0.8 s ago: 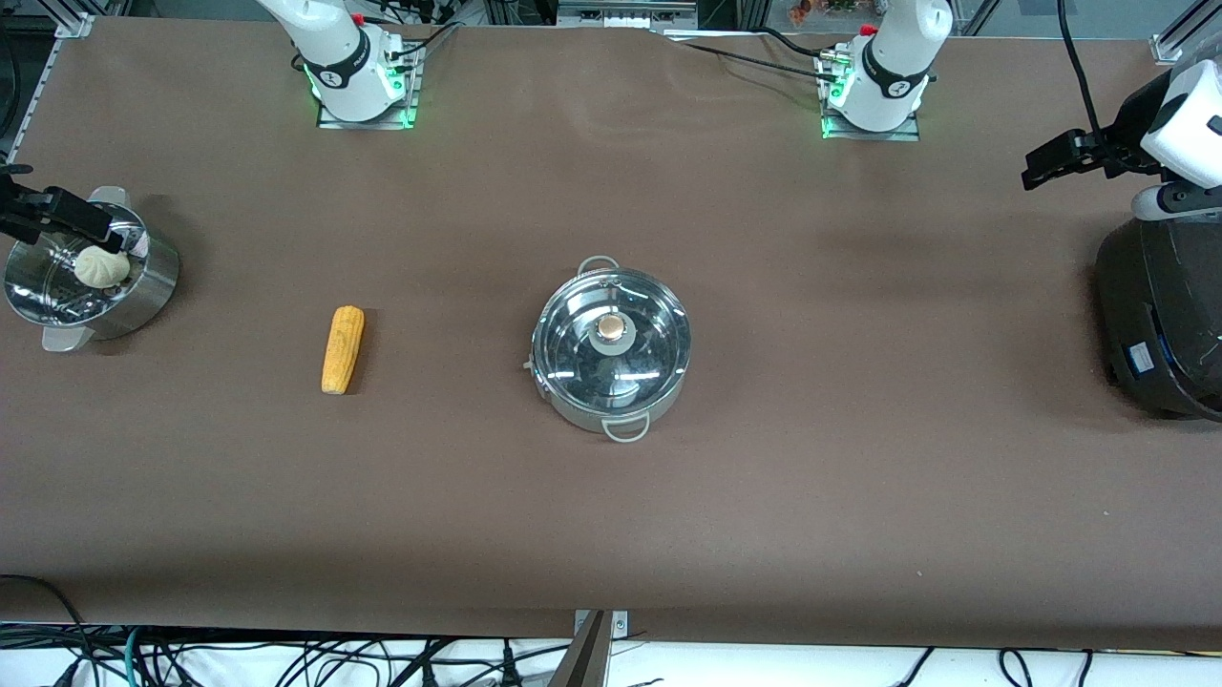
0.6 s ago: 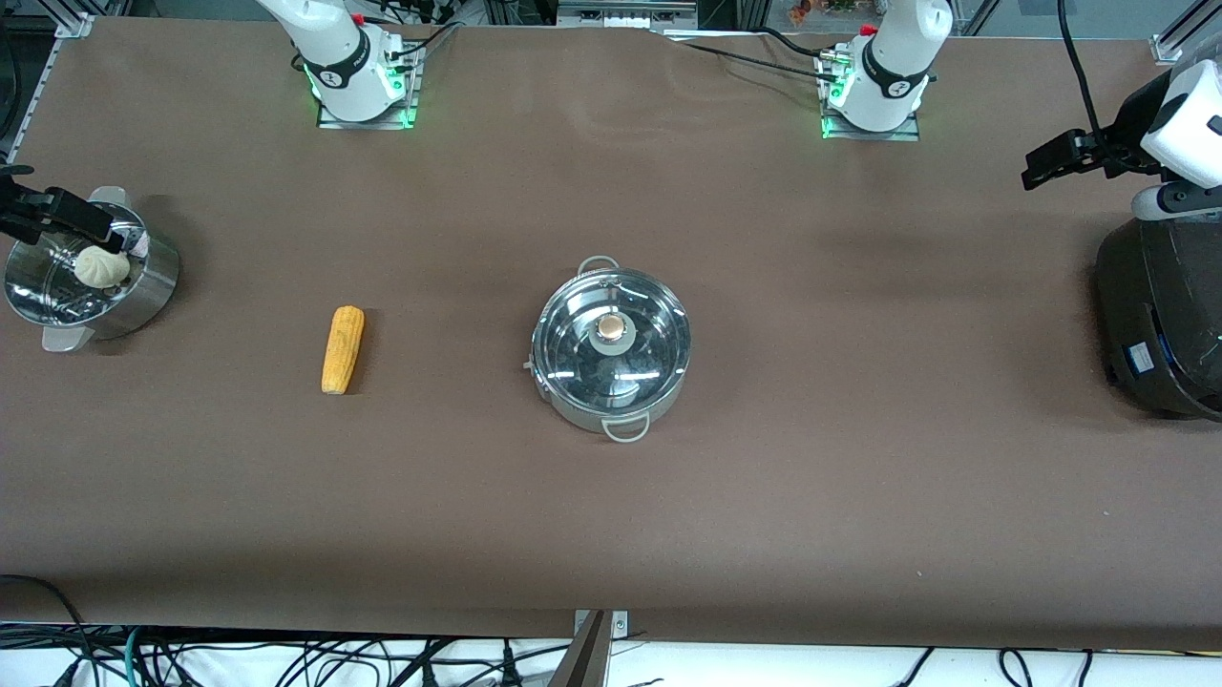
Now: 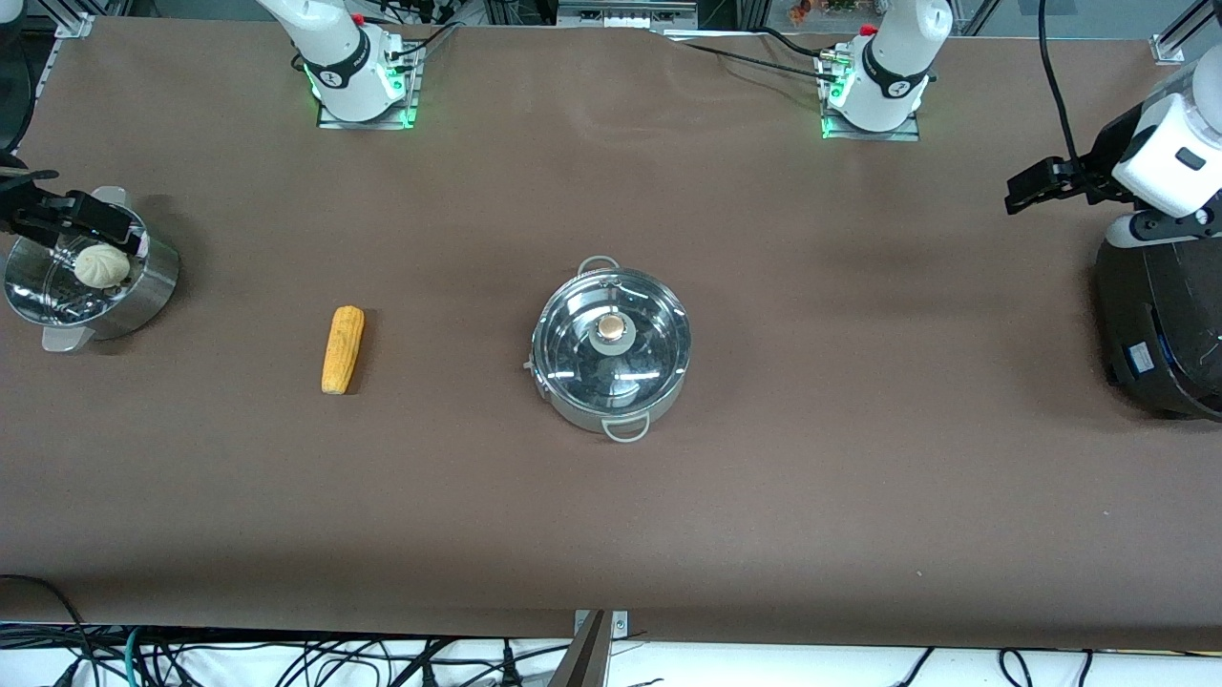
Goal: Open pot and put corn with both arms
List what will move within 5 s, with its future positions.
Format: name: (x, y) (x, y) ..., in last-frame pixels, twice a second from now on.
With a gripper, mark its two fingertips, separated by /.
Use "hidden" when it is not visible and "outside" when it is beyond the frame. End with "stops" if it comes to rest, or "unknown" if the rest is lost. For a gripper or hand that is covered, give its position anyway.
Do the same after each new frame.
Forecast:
glass pot lid with knob: (611, 340) (611, 340) (611, 340) (611, 340) (611, 340) (611, 340) (611, 340) (611, 340) (616, 340) (646, 344) (722, 338)
robot's left gripper: (1010, 205)/(1084, 197) (1015, 210)/(1090, 200) (1018, 219)/(1092, 208) (990, 231)/(1062, 223) (875, 260)/(942, 247) (711, 289)/(773, 268) (601, 308)/(658, 286) (585, 335)/(639, 315) (594, 338)/(636, 323) (597, 335)/(626, 325) (712, 327)/(747, 318)
robot's right gripper: (58, 240)/(133, 248) (64, 242)/(138, 249) (62, 242)/(136, 250) (68, 252)/(141, 259) (113, 271)/(181, 278) (192, 317)/(252, 325) (227, 334)/(282, 344) (276, 341)/(327, 353) (306, 342)/(356, 351) (330, 339)/(354, 343) (306, 338)/(331, 342)

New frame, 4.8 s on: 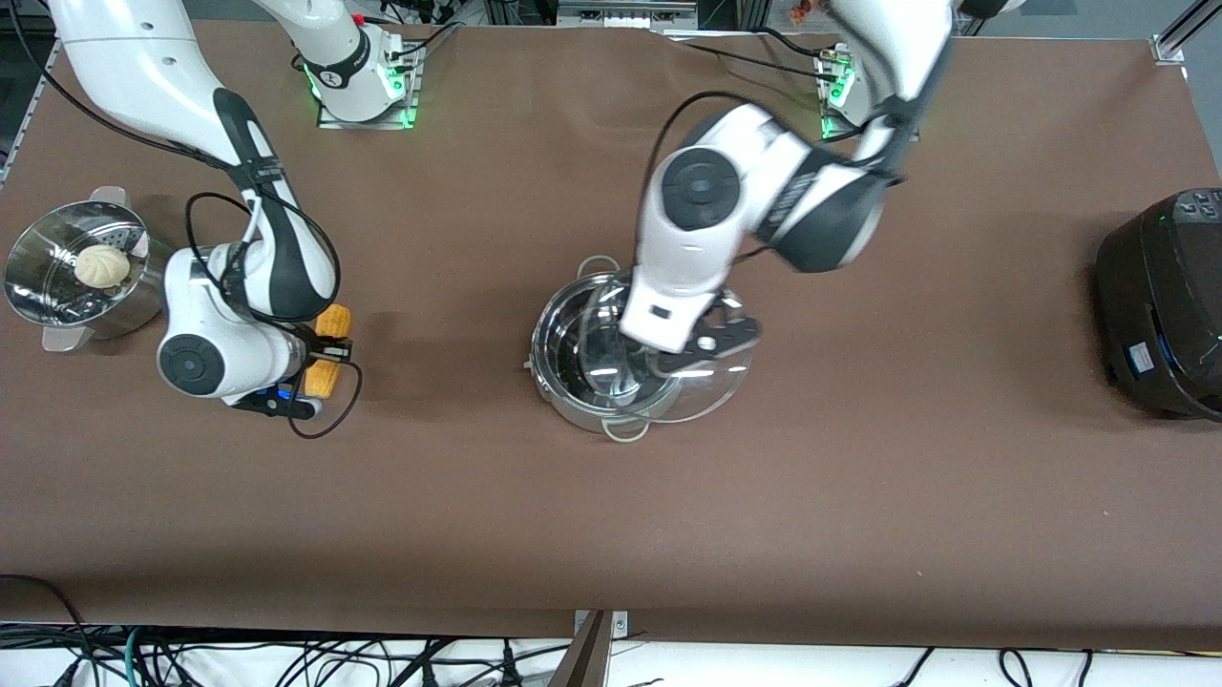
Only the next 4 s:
yellow corn cob: (327, 351) (367, 357) (450, 354) (573, 346) (614, 348) (617, 351) stops
glass pot lid with knob: (666, 347) (846, 318) (927, 313) (899, 332) stops
robot's left gripper: (647, 336)/(677, 324) (875, 298)/(910, 295) (930, 310)/(959, 312) (896, 324)/(922, 326) (889, 326)/(932, 329) (933, 299)/(991, 296) (989, 239)/(1058, 234) (1004, 216)/(1075, 210) (1016, 197)/(1091, 191)
robot's right gripper: (317, 338)/(341, 342) (321, 347)/(347, 350) (447, 335)/(468, 335) (571, 333)/(591, 333) (599, 341)/(619, 343) (578, 334)/(631, 340) (431, 337)/(495, 348) (222, 324)/(291, 325) (149, 269)/(223, 269)

